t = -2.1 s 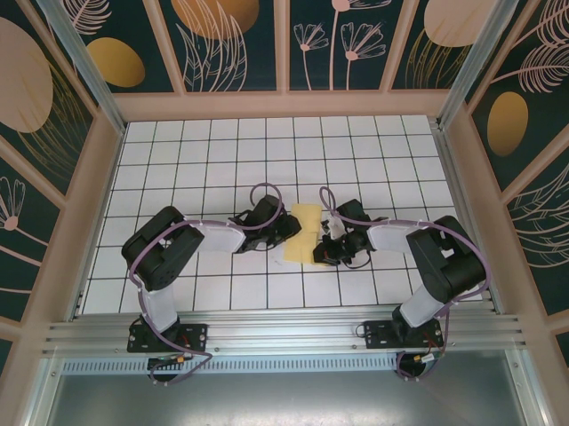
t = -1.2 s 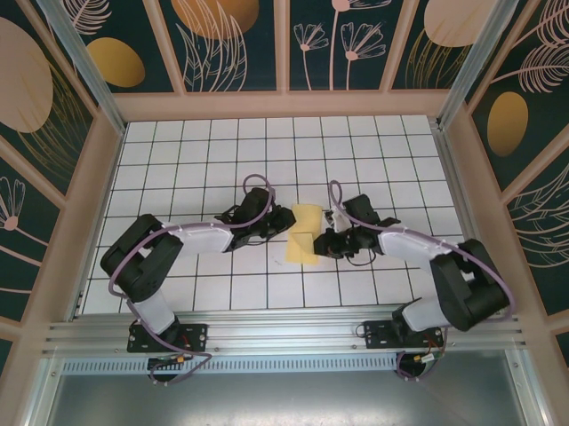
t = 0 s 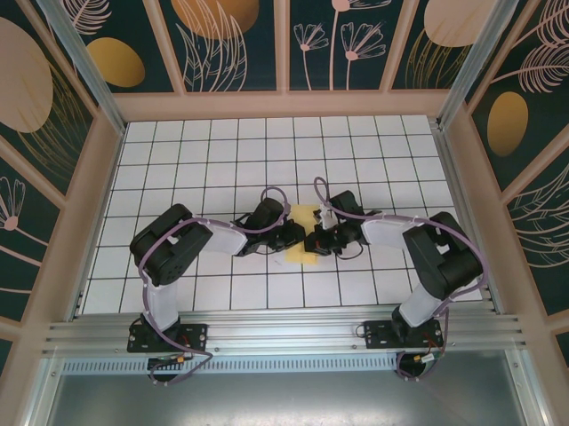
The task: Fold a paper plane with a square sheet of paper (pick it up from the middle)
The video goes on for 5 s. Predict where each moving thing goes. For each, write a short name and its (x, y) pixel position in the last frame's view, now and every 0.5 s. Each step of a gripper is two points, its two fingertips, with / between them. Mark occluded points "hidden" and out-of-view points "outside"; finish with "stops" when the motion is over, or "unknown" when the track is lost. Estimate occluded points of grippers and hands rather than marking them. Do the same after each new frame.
robot's right gripper: (303, 250)/(304, 251) (304, 254)/(305, 254) (304, 251)/(306, 251) (306, 251)/(308, 251) (305, 254)/(306, 255) (308, 258)/(310, 258) (313, 261)/(315, 262) (317, 250)/(319, 251) (309, 249)/(311, 250) (309, 248)/(312, 249) (304, 247)/(306, 247)

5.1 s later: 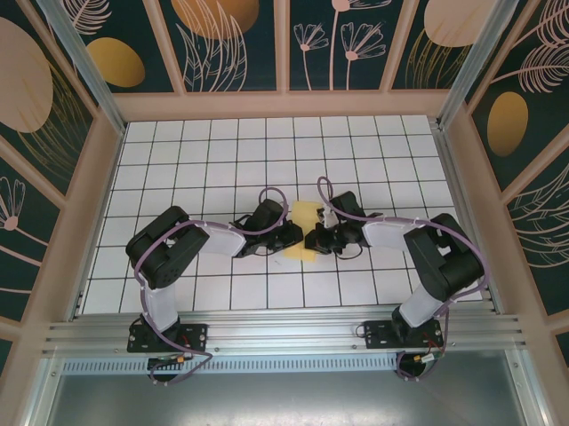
robot's left gripper: (300, 238)/(302, 237) (300, 238)/(303, 237) (300, 238)/(302, 237) (300, 238)/(303, 237) (300, 238)/(303, 237) (300, 223)/(307, 221) (300, 231)/(301, 231) (302, 237)/(303, 236) (301, 238)/(304, 237) (297, 239)/(302, 237) (298, 238)/(300, 237)
robot's right gripper: (304, 247)/(306, 248) (306, 249)/(308, 250) (308, 254)/(310, 255) (312, 259)/(314, 260) (317, 263)/(319, 263) (322, 235)/(330, 238) (317, 236)/(326, 241) (314, 236)/(324, 242) (312, 235)/(322, 240) stops

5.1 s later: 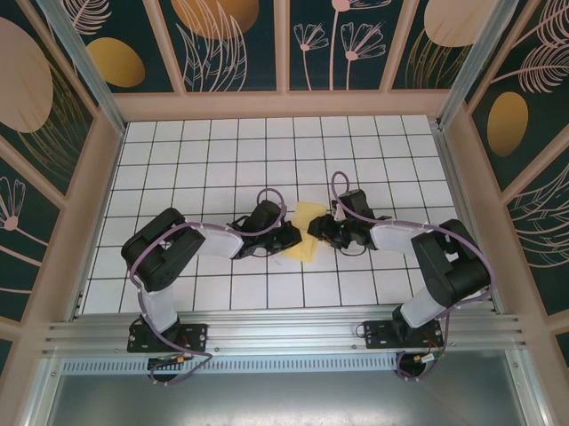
robot's left gripper: (299, 239)/(301, 238) (299, 240)/(301, 239) (300, 240)/(302, 239) (298, 237)/(302, 235) (303, 233)/(305, 231) (303, 236)/(307, 233) (302, 235)/(307, 232) (295, 226)/(301, 222) (291, 220)/(297, 216) (295, 215)/(298, 213) (304, 231)/(306, 230)
robot's right gripper: (309, 231)/(319, 237) (310, 230)/(321, 236) (310, 238)/(310, 238) (308, 251)/(308, 251) (307, 251)/(308, 251) (307, 251)/(308, 251) (309, 250)/(309, 250) (309, 250)/(309, 250) (309, 250)/(309, 250) (309, 250)/(309, 250) (307, 244)/(307, 244)

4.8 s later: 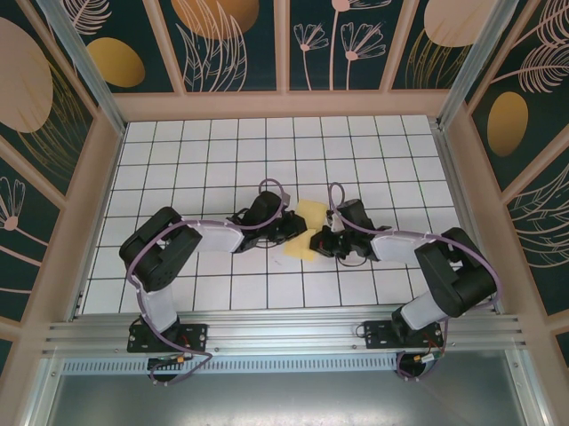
yellow paper sheet: (307, 230) (306, 230) (306, 230) (306, 230) (306, 230) (304, 229) (302, 228) (300, 229) (298, 231) stops
robot's left gripper: (305, 228)/(306, 227) (303, 234)/(305, 233) (304, 234)/(306, 233) (304, 233)/(306, 232) (304, 233)/(306, 232) (304, 233)/(306, 232) (303, 232)/(305, 231) (301, 226)/(307, 223) (251, 203)/(260, 196) (201, 214)/(209, 205) (208, 219)/(215, 212)
robot's right gripper: (309, 247)/(310, 247) (309, 249)/(309, 250) (312, 245)/(317, 248) (316, 237)/(323, 242) (316, 238)/(322, 242) (313, 233)/(318, 237) (311, 232)/(315, 235) (313, 235)/(314, 235) (327, 202)/(328, 202) (292, 238)/(295, 237) (272, 236)/(286, 234)

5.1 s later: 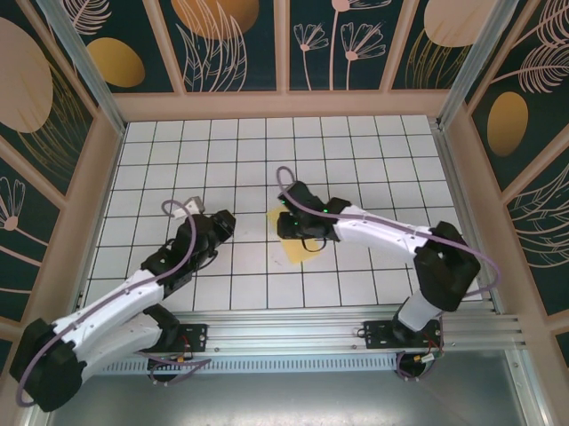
robot's left gripper: (224, 219)/(230, 215) (267, 227)/(272, 223) (284, 227)/(289, 223) (286, 231)/(290, 229) (283, 239)/(286, 237) (284, 239)/(287, 238) (287, 238)/(291, 237) (292, 234)/(304, 238) (296, 259)/(310, 271) (299, 256)/(307, 263) (304, 255)/(304, 256)
robot's right gripper: (282, 229)/(289, 229) (293, 251)/(293, 252) (286, 261)/(287, 262) (307, 227)/(314, 231) (312, 242)/(321, 246) (306, 240)/(314, 243) (306, 239)/(309, 240) stops

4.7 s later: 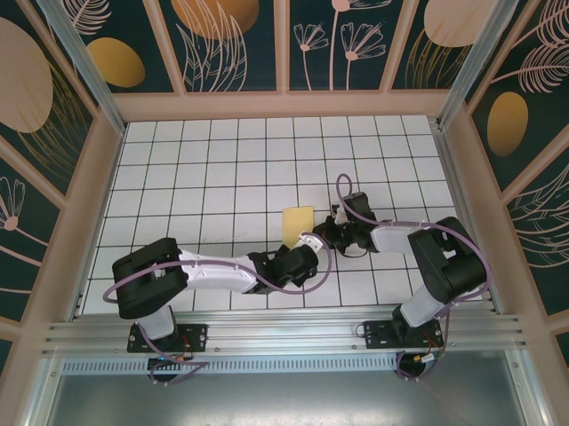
robot's left gripper: (303, 256)/(304, 257) (305, 256)/(305, 256) (304, 260)/(304, 260) (302, 256)/(302, 256) (301, 253)/(301, 253) (297, 250)/(297, 250) (294, 247)/(295, 247) stops
robot's right gripper: (310, 238)/(311, 238) (311, 236)/(316, 240) (309, 219)/(310, 220) (301, 227)/(302, 228) stops

